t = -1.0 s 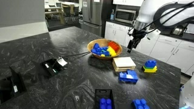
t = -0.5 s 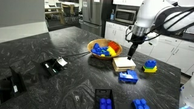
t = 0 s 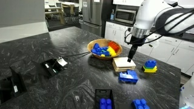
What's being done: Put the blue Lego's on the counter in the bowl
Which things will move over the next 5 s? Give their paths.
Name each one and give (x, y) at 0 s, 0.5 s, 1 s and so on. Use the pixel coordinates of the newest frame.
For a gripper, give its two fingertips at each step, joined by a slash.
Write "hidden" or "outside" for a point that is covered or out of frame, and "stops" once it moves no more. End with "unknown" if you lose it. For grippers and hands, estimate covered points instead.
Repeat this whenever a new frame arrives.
blue lego block stack: (128, 77) (128, 77) (128, 77) (128, 77) (128, 77) (128, 77) (128, 77) (128, 77) (129, 73) (130, 68) (131, 63)
gripper: (132, 55)/(129, 61) (132, 63)/(131, 71) (132, 70)/(134, 80) (131, 71)/(132, 81) (126, 70)/(127, 80) (123, 69)/(125, 78) (121, 69)/(123, 79) (122, 72)/(124, 82) (123, 75)/(124, 83) (124, 73)/(125, 79) (124, 60)/(124, 66)

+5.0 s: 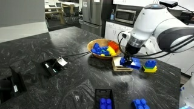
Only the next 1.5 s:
blue lego block stack: (131, 63) (122, 52) (114, 48) (110, 50)
gripper: (124, 60)/(124, 66) (117, 45)/(116, 50) (109, 46)/(107, 51) (105, 45)/(103, 49)

